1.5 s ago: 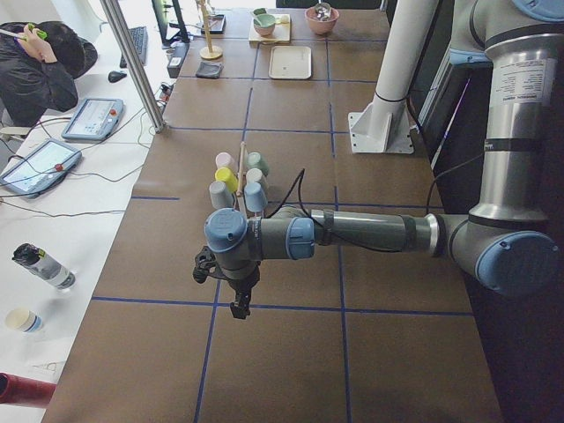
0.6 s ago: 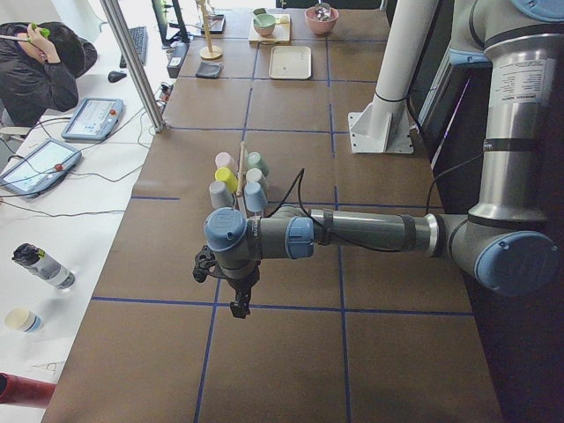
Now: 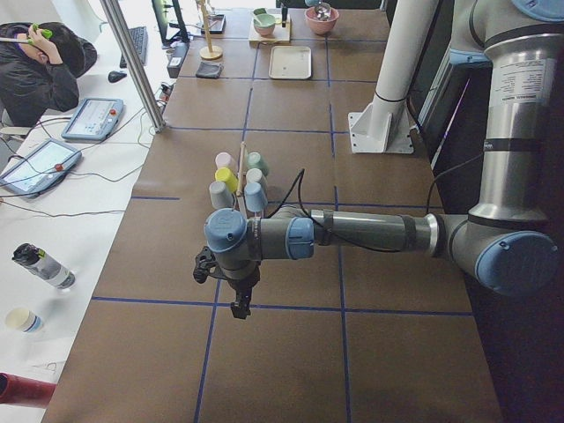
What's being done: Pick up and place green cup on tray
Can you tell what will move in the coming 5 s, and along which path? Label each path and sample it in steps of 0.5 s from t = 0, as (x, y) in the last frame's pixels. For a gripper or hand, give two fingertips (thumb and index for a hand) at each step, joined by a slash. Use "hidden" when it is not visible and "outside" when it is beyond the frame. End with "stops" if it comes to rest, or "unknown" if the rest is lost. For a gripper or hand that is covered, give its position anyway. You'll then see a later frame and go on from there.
cream rectangular tray: (290, 63) (290, 63) (290, 63) (290, 63) (290, 63) (289, 66) (287, 69) (272, 79) (270, 93) (274, 108) (278, 124)
robot's right gripper: (284, 26)/(284, 20) (287, 42)/(287, 37) (291, 47)/(290, 44) (292, 49)/(291, 46) (292, 48)/(292, 47) (292, 48)/(292, 48) (285, 49)/(285, 48) (274, 58)/(274, 58) (266, 82)/(266, 82) (274, 102)/(274, 102) (280, 108)/(280, 108)

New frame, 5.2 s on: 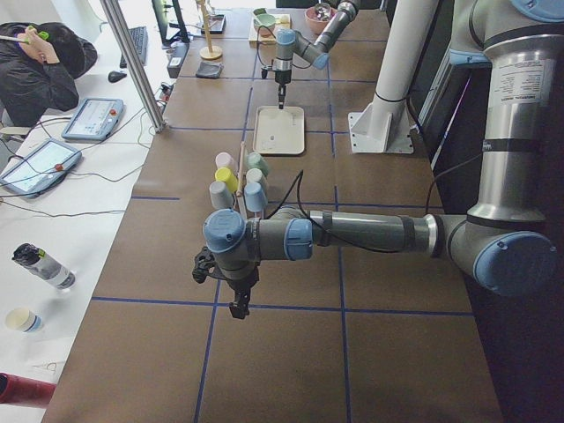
robot's left gripper: (246, 312)/(256, 281) (246, 312)/(256, 281) (246, 312)/(256, 281) (246, 312)/(256, 281) (245, 308)/(255, 277) (246, 306)/(256, 276) (246, 306)/(256, 276) (240, 302)/(251, 273) (218, 287)/(232, 259) (205, 251)/(222, 226) (198, 171)/(221, 156)
robot's right gripper: (281, 108)/(281, 108) (281, 108)/(281, 107) (280, 108)/(280, 105) (275, 97)/(277, 90) (265, 71)/(266, 62) (260, 37)/(257, 27) (273, 12)/(267, 2) outside outside stops

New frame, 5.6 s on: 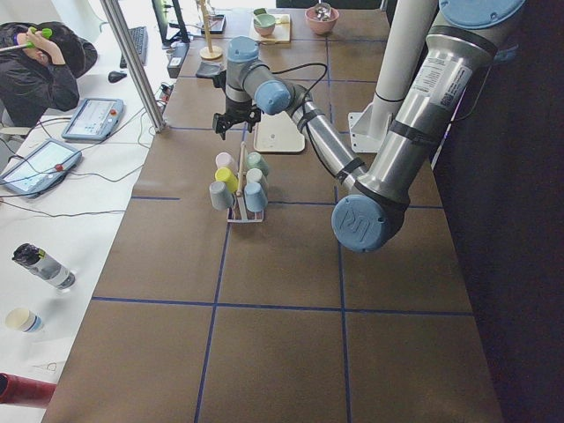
robot's left gripper: (224, 139)/(248, 132) (238, 141)/(263, 148) (247, 132)/(270, 145) (260, 132)/(280, 146) (262, 139)/(280, 152) (258, 147)/(276, 160) (253, 155)/(270, 168) (250, 159)/(267, 173) (250, 162)/(266, 175) (249, 163)/(265, 176) (248, 164)/(260, 174)

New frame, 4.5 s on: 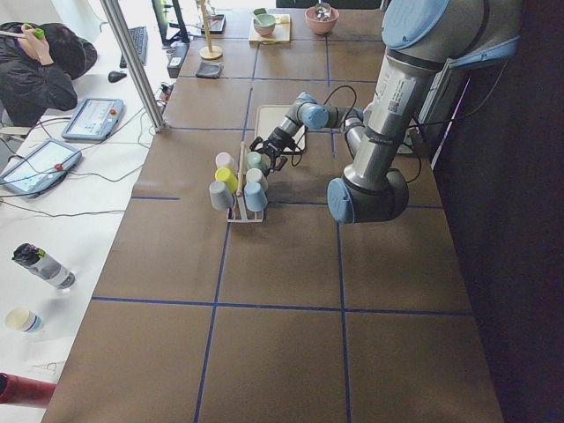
green cup: (257, 163) (254, 161) (254, 153) (257, 140) (259, 128) (264, 115) (269, 101) (272, 87) (270, 79) (266, 85) (268, 98)
robot's left gripper: (249, 163)/(265, 176) (248, 164)/(260, 174) (245, 157)/(256, 167) (247, 144)/(259, 155) (252, 127)/(265, 138) (256, 114)/(271, 125) (259, 99)/(274, 106) (263, 85)/(276, 83) (260, 78)/(270, 69) (257, 83)/(268, 72) (257, 101)/(268, 91)

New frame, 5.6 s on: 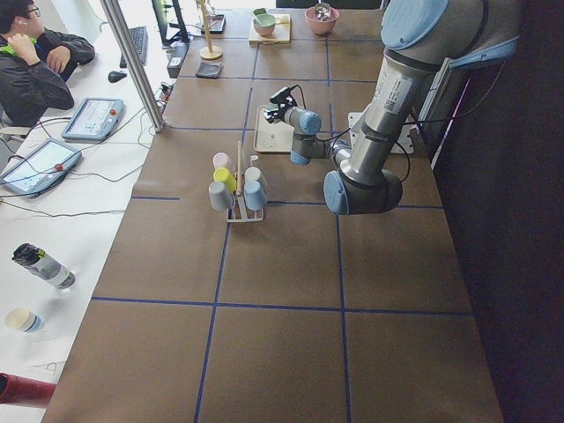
human hand on the left: (12, 42)/(17, 35) (23, 47)/(29, 41) (27, 49)/(34, 43) stops
human hand on the right: (48, 61)/(51, 70) (49, 36)/(47, 35) (51, 28)/(46, 22) (51, 30)/(47, 24) (52, 33)/(48, 26) (52, 34)/(48, 26) (52, 31)/(48, 24) (52, 26)/(48, 20) (57, 25)/(55, 20) (70, 29)/(72, 26) (84, 32)/(90, 32)
robot's left gripper: (266, 111)/(277, 103) (267, 110)/(278, 102) (264, 116)/(278, 108) (264, 119)/(278, 111) (264, 120)/(278, 112) (263, 120)/(279, 111) (255, 105)/(272, 96) (241, 90)/(259, 81) (237, 98)/(256, 93) (234, 113)/(255, 111) (217, 142)/(239, 135)

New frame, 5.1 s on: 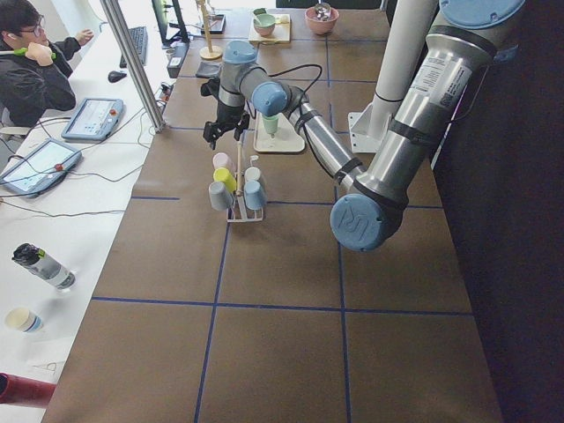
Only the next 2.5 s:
robot's left gripper: (214, 148)/(236, 140) (196, 221)/(212, 198) (215, 292)/(228, 264) (254, 317)/(260, 285) stops

